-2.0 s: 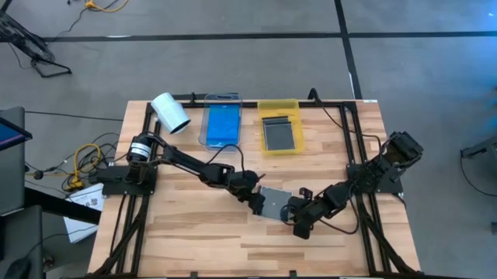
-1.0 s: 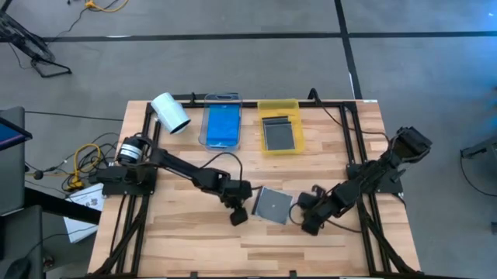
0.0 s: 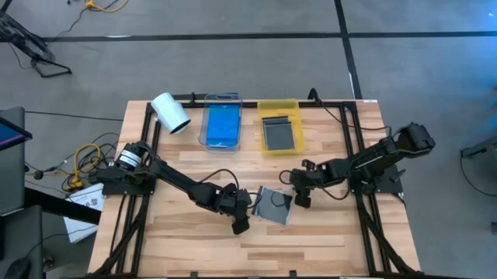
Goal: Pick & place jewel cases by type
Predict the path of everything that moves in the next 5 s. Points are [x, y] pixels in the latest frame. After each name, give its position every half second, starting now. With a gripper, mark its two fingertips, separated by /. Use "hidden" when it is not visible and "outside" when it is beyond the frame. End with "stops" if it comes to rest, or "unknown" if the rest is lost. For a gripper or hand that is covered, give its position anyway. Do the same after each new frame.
black CD jewel case: [273, 205] [273, 207] [274, 210] [274, 210] [274, 211] [274, 211] [274, 211] [271, 215] [267, 218] stops
robot's left gripper: [247, 205]/[251, 218] [248, 200]/[253, 212] [245, 204]/[248, 217] [248, 210]/[252, 223] [248, 199]/[253, 211] [247, 186]/[253, 197] [245, 196]/[249, 208] [246, 190]/[252, 202] [243, 188]/[249, 199] [242, 193]/[246, 206] [246, 217]/[247, 231]
robot's right gripper: [293, 189]/[294, 184] [292, 199]/[293, 194] [293, 203]/[294, 198] [293, 203]/[294, 198] [292, 208]/[293, 203] [289, 217]/[289, 213] [294, 217]/[295, 213] [286, 231]/[287, 227] [276, 237]/[277, 232] [278, 220]/[279, 216] [275, 194]/[276, 190]

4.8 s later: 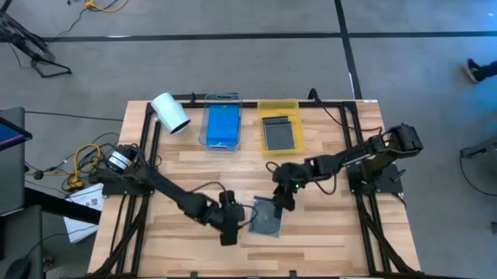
black CD jewel case: [266, 217] [266, 217] [266, 217] [266, 217] [266, 215] [260, 208] stops
robot's left gripper: [243, 211]/[245, 225] [253, 230]/[252, 245] [253, 240]/[251, 254] [252, 233]/[252, 247] [248, 225]/[248, 239] [242, 218]/[244, 232] [235, 214]/[238, 227] [233, 218]/[239, 229] [232, 218]/[238, 229] [232, 218]/[240, 229] [236, 219]/[244, 230]
robot's right gripper: [273, 200]/[274, 195] [276, 196]/[276, 192] [276, 201]/[277, 197] [278, 202]/[279, 199] [280, 207]/[280, 204] [277, 204]/[278, 201] [277, 201]/[279, 198] [276, 194]/[278, 192] [276, 197]/[280, 193] stops

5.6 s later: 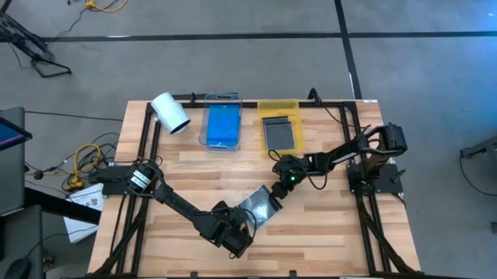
black CD jewel case: [259, 207] [259, 207] [258, 208] [257, 210] [257, 212] [261, 217] stops
robot's right gripper: [272, 200]/[276, 197] [271, 201]/[275, 198] [272, 204]/[276, 201] [269, 207]/[272, 204] [268, 210]/[271, 207] [275, 213]/[278, 210] [280, 216]/[284, 212] [289, 214]/[294, 212] [287, 212]/[291, 211] [283, 216]/[287, 215] [279, 219]/[283, 218]

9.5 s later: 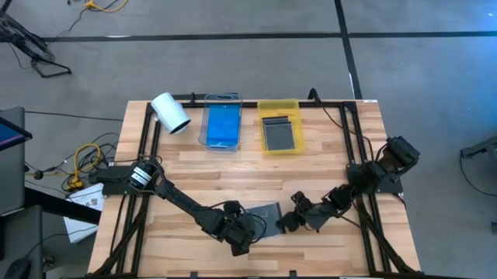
robot's right gripper: [278, 224]/[284, 220] [286, 223]/[293, 220] [277, 223]/[284, 220] [275, 224]/[280, 220] [277, 229]/[281, 224] [277, 224]/[279, 221] [274, 221]/[275, 218] [270, 216]/[270, 213] stops

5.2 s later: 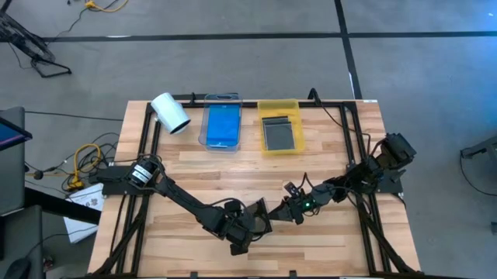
black CD jewel case: [256, 219] [253, 220] [252, 222] [263, 219] [269, 217] stops
robot's left gripper: [241, 216]/[243, 228] [239, 216]/[243, 228] [237, 218]/[242, 229] [237, 218]/[241, 230] [237, 219]/[241, 231] [241, 216]/[242, 229] [243, 214]/[243, 226] [237, 203]/[238, 216] [235, 200]/[235, 211] [236, 191]/[236, 203] [234, 199]/[234, 210]
robot's right gripper: [268, 216]/[267, 213] [265, 220]/[264, 217] [262, 224]/[261, 220] [258, 230]/[257, 223] [272, 225]/[274, 218] [296, 226]/[299, 218] [294, 237]/[296, 229] [293, 235]/[295, 228] [290, 233]/[293, 226] stops

